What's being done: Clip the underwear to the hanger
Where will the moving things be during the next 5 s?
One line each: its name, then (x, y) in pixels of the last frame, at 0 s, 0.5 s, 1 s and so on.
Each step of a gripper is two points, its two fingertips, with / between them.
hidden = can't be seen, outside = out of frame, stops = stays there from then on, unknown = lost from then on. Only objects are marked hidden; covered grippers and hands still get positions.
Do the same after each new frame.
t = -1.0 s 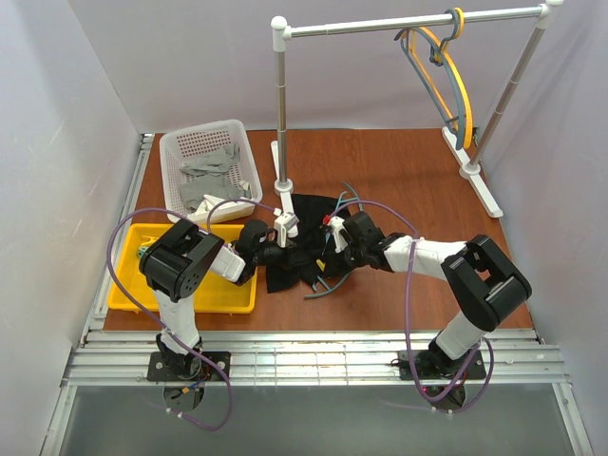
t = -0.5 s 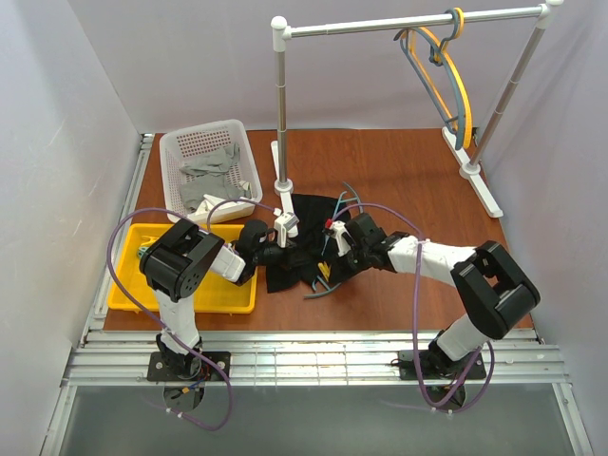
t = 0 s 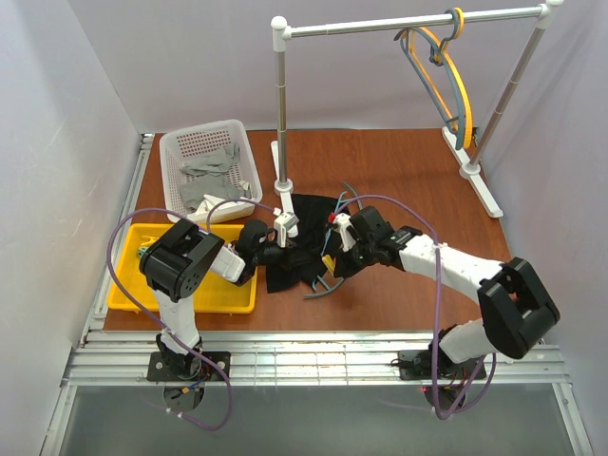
yellow clothespin: (329, 265) (329, 272) (326, 274) (320, 273) (315, 271) (312, 267) (312, 271) (312, 272) (304, 262) (306, 250) (307, 251)
left gripper: (310, 253)/(308, 260) (312, 254)/(309, 261) (314, 257)/(311, 264) (316, 261)/(313, 269) (318, 264)/(314, 273) (315, 266)/(313, 276) (313, 267)/(312, 276) (313, 268)/(312, 276) (306, 259)/(304, 268) (308, 248)/(305, 256) (310, 248)/(306, 256)
right gripper: (334, 276)/(337, 267) (335, 283)/(338, 274) (331, 285)/(334, 276) (325, 283)/(327, 274) (319, 281)/(321, 272) (316, 277)/(318, 269) (316, 281)/(319, 272) (318, 286)/(322, 268) (325, 280)/(341, 261) (322, 264)/(342, 243) (320, 260)/(334, 237)

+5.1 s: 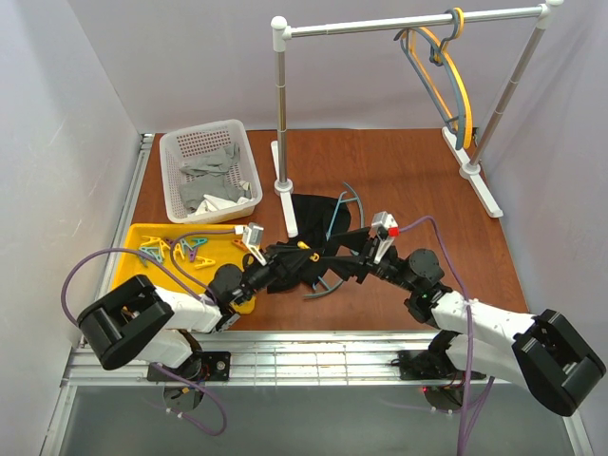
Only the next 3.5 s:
yellow clothespin: (308, 252) (306, 250) (312, 250) (316, 251) (318, 250) (320, 249) (325, 249) (334, 250)
left gripper: (311, 249)/(307, 256) (309, 248)/(305, 256) (315, 248)/(311, 256) (319, 249)/(315, 257) (321, 250)/(317, 257) (324, 250)/(320, 257) (320, 250)/(318, 259) (306, 252)/(310, 262)
right gripper: (319, 259)/(332, 237) (314, 263)/(327, 241) (314, 268)/(324, 248) (317, 270)/(325, 251) (320, 267)/(327, 252) (324, 262)/(327, 253) (328, 260)/(331, 254) (335, 262)/(340, 256)

